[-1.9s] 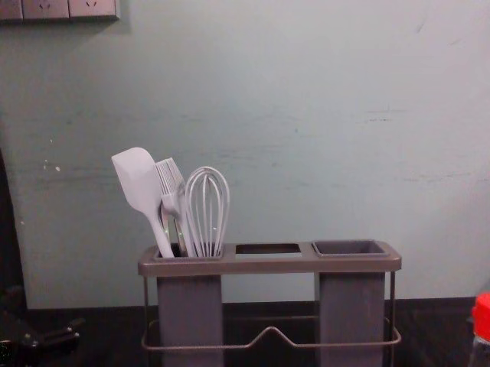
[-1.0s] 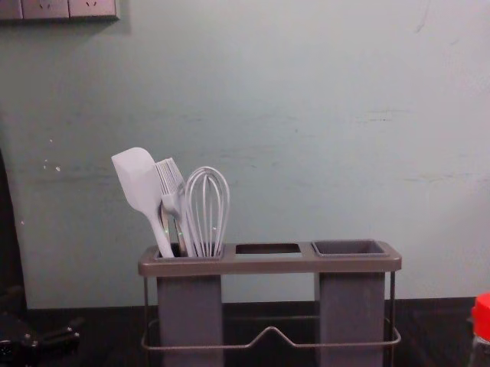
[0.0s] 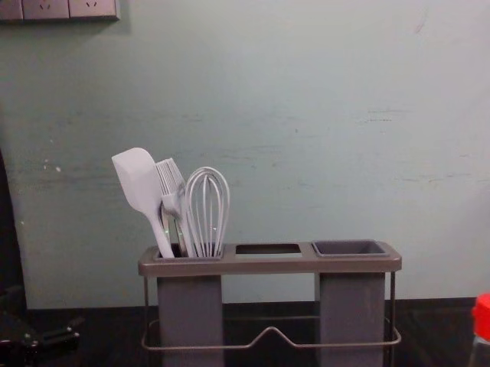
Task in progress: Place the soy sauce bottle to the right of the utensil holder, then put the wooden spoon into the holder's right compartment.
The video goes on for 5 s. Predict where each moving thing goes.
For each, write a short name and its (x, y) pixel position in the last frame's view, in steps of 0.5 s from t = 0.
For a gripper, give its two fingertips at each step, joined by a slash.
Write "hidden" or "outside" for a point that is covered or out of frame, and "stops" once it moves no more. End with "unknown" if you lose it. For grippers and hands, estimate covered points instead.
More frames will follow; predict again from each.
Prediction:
soy sauce bottle with red cap: (482, 336) (482, 336) (482, 336) (482, 336) (482, 336) (482, 336) (482, 336) (482, 336) (482, 332) (481, 326) (480, 321)
right gripper: outside outside outside outside (443, 341)/(488, 301) (436, 334)/(487, 295) (440, 331)/(488, 295) (441, 330)/(488, 296) (448, 309)/(488, 280) (456, 282)/(488, 261) (465, 255)/(488, 242)

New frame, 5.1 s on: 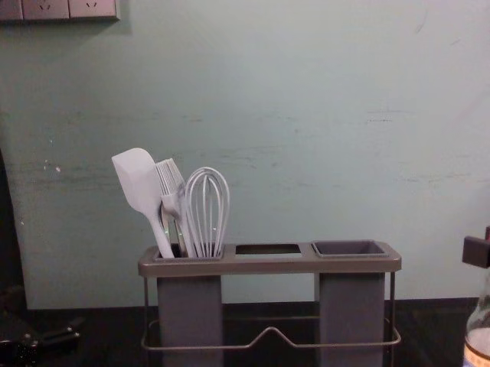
soy sauce bottle with red cap: (480, 320) (469, 311) (458, 302) (445, 299) (437, 297) (430, 302) (426, 306) stops
right gripper: (466, 249)/(488, 238) (447, 244)/(470, 234) (427, 239)/(450, 231) (415, 234)/(439, 227) (408, 232)/(433, 226) (401, 236)/(426, 228) (396, 229)/(432, 218) (396, 214)/(446, 198) (399, 230)/(452, 206) (395, 276)/(452, 243) (369, 345)/(427, 303)

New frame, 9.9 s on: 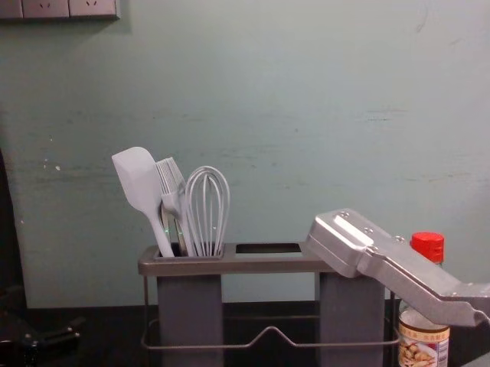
wooden spoon: hidden hidden hidden (431, 325) (435, 306) (440, 275) (451, 176) (446, 129) (407, 95) (356, 90) (339, 115)
right gripper: outside outside outside (379, 325)/(438, 291) (380, 299)/(440, 268) (382, 257)/(444, 231) (390, 141)/(455, 126) (391, 70)/(456, 58) (359, 28)/(422, 13) (314, 37)/(371, 19) (299, 67)/(355, 46)

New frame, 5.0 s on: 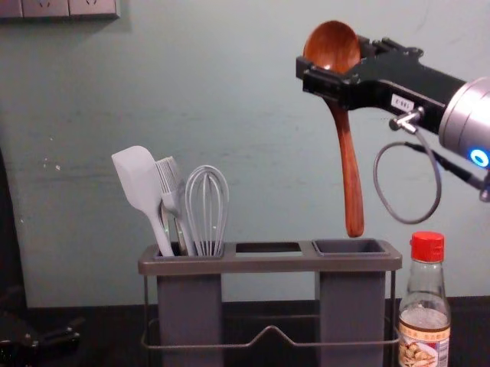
wooden spoon: (339, 115) (335, 159) (333, 198) (333, 220) (332, 231) (333, 241) (327, 247) stops
right gripper: (299, 67)/(355, 46) (295, 112)/(350, 90) (294, 153)/(349, 130) (294, 176)/(349, 151) (293, 188)/(349, 161) (302, 188)/(362, 160) (324, 159)/(392, 134) (419, 168)/(472, 144) outside outside (455, 281)/(460, 282)

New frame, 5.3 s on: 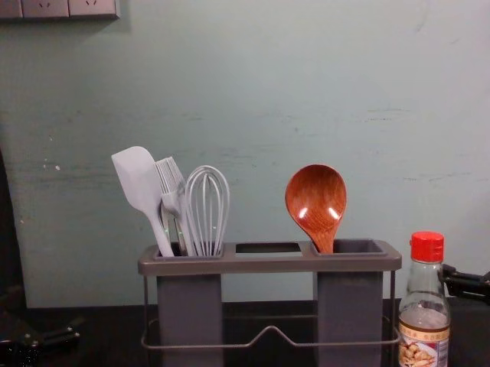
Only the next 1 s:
right gripper: (439, 271)/(444, 272) (446, 272)/(450, 273) (452, 273)/(457, 274)

